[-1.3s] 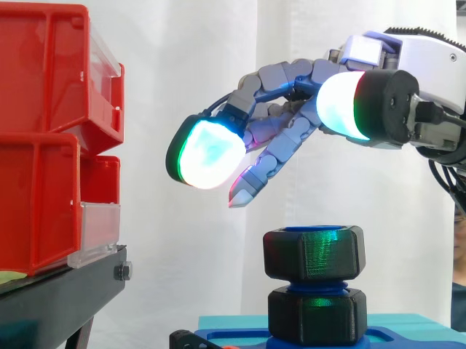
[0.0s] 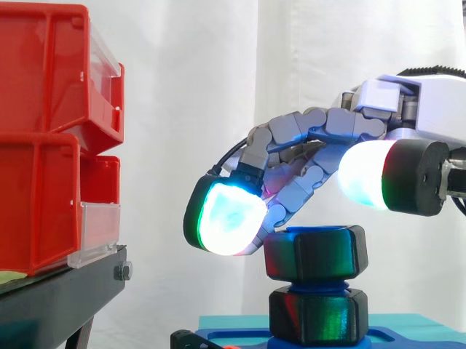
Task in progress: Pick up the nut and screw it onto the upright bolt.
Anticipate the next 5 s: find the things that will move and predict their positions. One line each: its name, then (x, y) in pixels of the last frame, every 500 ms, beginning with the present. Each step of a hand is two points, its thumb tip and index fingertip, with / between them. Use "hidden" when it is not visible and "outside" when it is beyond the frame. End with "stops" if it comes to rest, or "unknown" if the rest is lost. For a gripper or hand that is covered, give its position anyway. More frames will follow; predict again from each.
five-fingered robot hand: (341, 173)/(229, 252) (337, 180)/(250, 261) (332, 187)/(272, 269) (328, 194)/(293, 278) (329, 190)/(293, 272) (328, 148)/(259, 227) (329, 119)/(222, 195) (339, 135)/(217, 206) (352, 162)/(220, 226) (360, 184)/(222, 239) (363, 197)/(227, 245)

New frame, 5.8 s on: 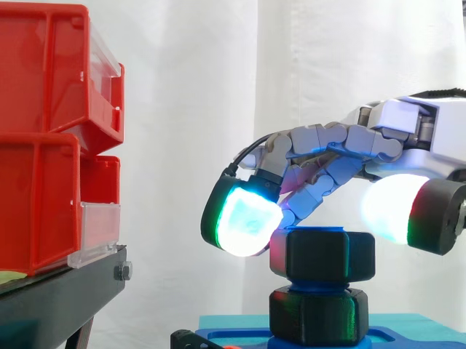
black hex nut: (322, 257) (318, 260) (316, 261) (316, 261) (316, 261) (317, 261) (319, 260) (318, 262) (315, 263) stops
five-fingered robot hand: (363, 207)/(244, 253) (360, 208)/(274, 263) (355, 194)/(295, 261) (347, 164)/(277, 235) (339, 151)/(243, 228) (340, 152)/(234, 233) (347, 163)/(241, 247) (345, 173)/(254, 252) (338, 185)/(284, 263) (336, 185)/(267, 259) (338, 155)/(235, 228)

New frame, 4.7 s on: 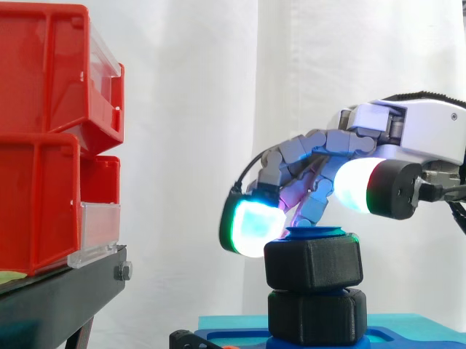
five-fingered robot hand: (336, 183)/(255, 254) (339, 144)/(226, 221) (339, 156)/(218, 239) (325, 227)/(208, 296) (325, 223)/(208, 295) (324, 216)/(209, 291) (334, 220)/(219, 299) (348, 233)/(233, 316) (344, 223)/(234, 307) (340, 213)/(239, 298) (335, 203)/(252, 288)

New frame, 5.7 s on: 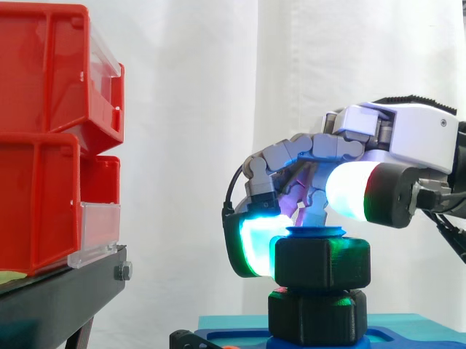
five-fingered robot hand: (329, 189)/(271, 275) (325, 169)/(270, 253) (328, 151)/(247, 240) (335, 150)/(230, 245) (339, 162)/(236, 261) (343, 181)/(250, 268) (341, 192)/(272, 276) (333, 183)/(284, 271) (323, 139)/(266, 227) (320, 103)/(220, 190) (330, 139)/(219, 229)

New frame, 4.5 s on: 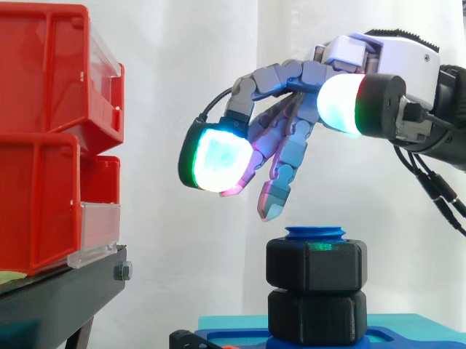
five-fingered robot hand: (320, 102)/(217, 189) (331, 142)/(219, 232) (336, 161)/(228, 251) (338, 171)/(241, 259) (341, 181)/(253, 266) (339, 188)/(270, 271) (335, 193)/(288, 273) (321, 149)/(253, 234) (328, 151)/(232, 239) (339, 162)/(216, 253) (339, 173)/(238, 263)

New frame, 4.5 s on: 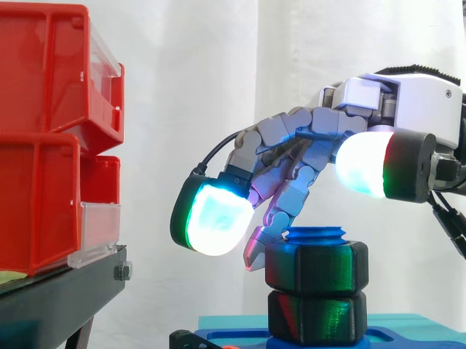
five-fingered robot hand: (339, 161)/(215, 252) (339, 173)/(236, 262) (339, 184)/(258, 271) (333, 188)/(281, 276) (324, 149)/(280, 233) (326, 139)/(253, 224) (332, 143)/(238, 231) (338, 152)/(246, 245) (339, 157)/(253, 251) (338, 163)/(258, 256) (341, 176)/(264, 266)

